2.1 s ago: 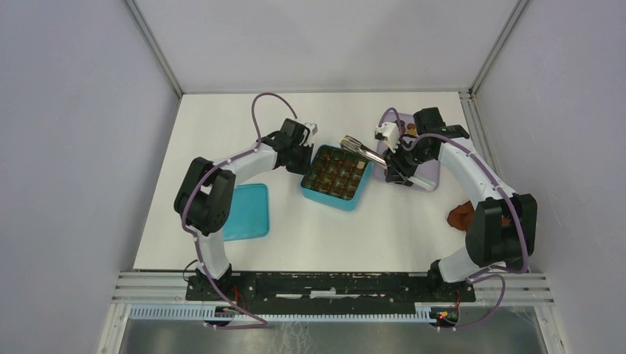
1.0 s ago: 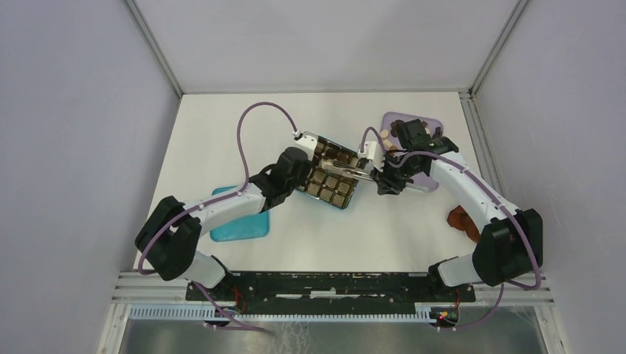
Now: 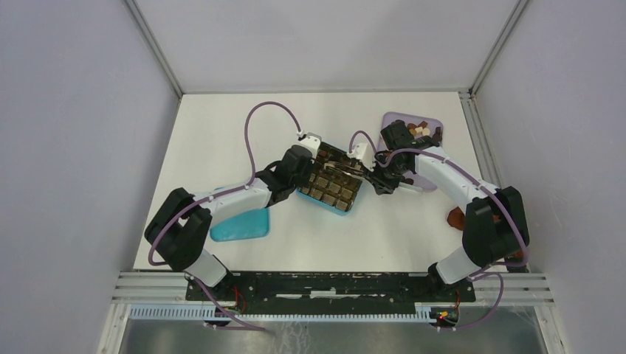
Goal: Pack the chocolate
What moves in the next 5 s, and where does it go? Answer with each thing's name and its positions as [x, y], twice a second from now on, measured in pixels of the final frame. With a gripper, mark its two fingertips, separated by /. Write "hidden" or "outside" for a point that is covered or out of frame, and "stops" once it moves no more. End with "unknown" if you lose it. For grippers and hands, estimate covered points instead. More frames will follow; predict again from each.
metal tongs with white handle: [373, 178] [380, 170] [410, 161] [443, 168] [444, 174] [444, 174] [444, 174] [444, 173] [443, 169] [442, 165] [427, 166]
white square chocolate: hidden hidden hidden [409, 159] [409, 159] [409, 159] [409, 159] [409, 158] [410, 152] [407, 146] [387, 145]
robot's right gripper: [377, 192]/[379, 186] [375, 191]/[378, 183] [414, 170]/[419, 165] [439, 183]/[444, 179] [445, 192]/[450, 187] [444, 197]/[451, 191] [444, 193]/[450, 188] [443, 189]/[449, 184] [444, 183]/[449, 179] [443, 179]/[448, 174] [425, 176]/[429, 171]

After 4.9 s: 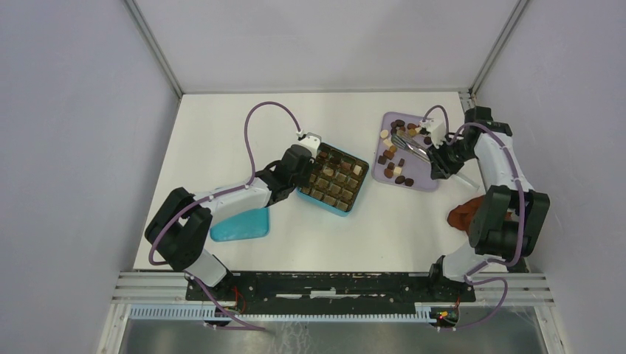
metal tongs with white handle: [434, 162] [398, 179] [391, 188] [390, 185] [389, 186] [388, 187] [414, 175] [437, 167] [439, 172] stops
white square chocolate: [396, 141] [351, 163] [340, 177] [340, 174] [341, 177] stops
robot's right gripper: [431, 176]/[436, 171] [396, 189]/[398, 182] [393, 202]/[395, 195] [390, 198]/[392, 191] [391, 198]/[394, 191] [390, 199]/[393, 191] [410, 175]/[415, 168] [436, 187]/[442, 181] [439, 193]/[444, 188] stops

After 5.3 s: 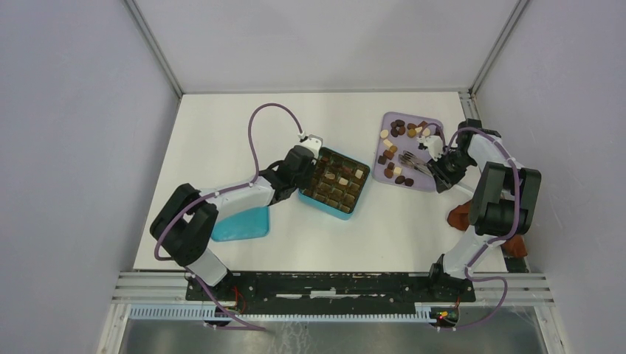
metal tongs with white handle: [439, 175] [439, 173] [439, 170] [432, 166] [431, 164] [433, 167] [439, 165] [440, 170] [440, 177] stops
robot's right gripper: [439, 190]/[443, 186] [439, 189]/[443, 185] [438, 182]/[442, 178] [430, 181]/[433, 177] [428, 179]/[431, 175] [426, 183]/[429, 181] [431, 180]/[434, 178] [440, 184]/[447, 180] [439, 195]/[445, 190] [434, 195]/[439, 191] [436, 189]/[441, 185]

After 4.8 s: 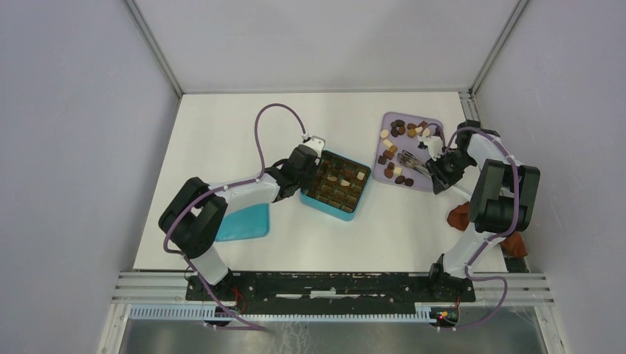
metal tongs with white handle: [437, 176] [438, 175] [438, 173] [438, 173] [438, 173] [438, 173] [434, 169] [424, 167] [405, 190] stops
dark brown chocolate: [402, 158] [403, 157] [404, 156] [404, 155] [404, 155] [404, 155] [397, 151] [380, 148] [359, 175] stops
robot's right gripper: [435, 192]/[440, 188] [436, 189]/[441, 185] [438, 188]/[442, 185] [438, 188]/[442, 185] [438, 188]/[443, 185] [438, 189]/[442, 185] [438, 184]/[442, 180] [418, 183]/[421, 178] [406, 205]/[408, 199] stops

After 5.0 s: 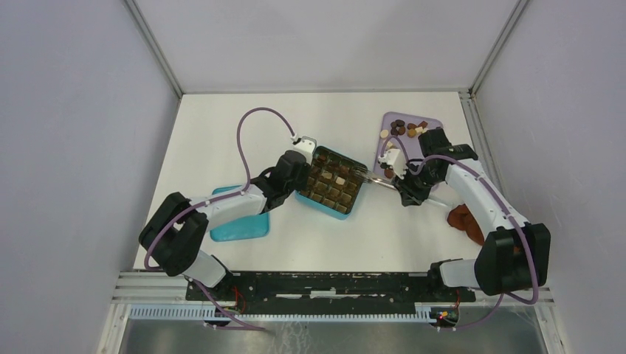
metal tongs with white handle: [402, 190] [399, 192] [398, 192] [394, 182] [412, 161] [432, 149] [432, 159] [439, 155] [441, 156] [441, 159] [440, 154]
robot's left gripper: [305, 173]/[305, 173] [305, 175]/[305, 175] [306, 175]/[306, 175] [307, 175]/[307, 175] [303, 177]/[314, 180] [280, 129]/[305, 132] [283, 140]/[304, 147] [273, 144]/[296, 152] [265, 144]/[291, 151] stops
robot's right gripper: [402, 203]/[405, 197] [400, 205]/[402, 200] [400, 207]/[403, 200] [394, 199]/[396, 194] [403, 179]/[406, 175] [422, 162]/[426, 159] [428, 174]/[433, 172] [436, 162]/[441, 159] [439, 172]/[445, 168] stops

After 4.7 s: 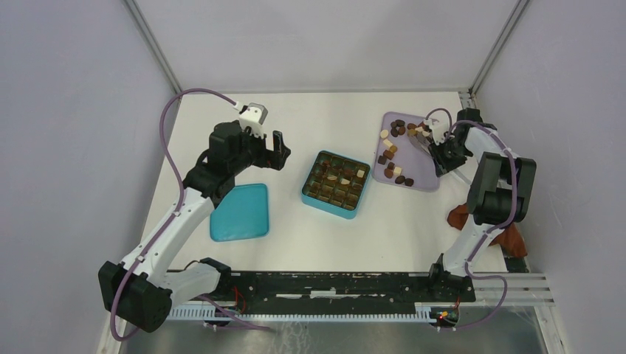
metal tongs with white handle: [441, 159] [439, 151] [437, 149] [436, 150] [436, 154] [437, 155] [434, 152] [406, 153] [366, 171] [356, 185] [355, 183]
round caramel chocolate: [412, 132] [412, 130] [410, 129] [409, 128] [409, 132] [409, 132] [403, 128] [367, 133] [322, 159] [314, 179] [315, 176]
robot's right gripper: [439, 175]/[445, 171] [437, 168]/[444, 165] [434, 164]/[442, 160] [435, 166]/[441, 163] [435, 169]/[441, 166] [435, 172]/[441, 168] [434, 168]/[440, 164] [403, 160]/[408, 154] [366, 193]/[367, 185] stops

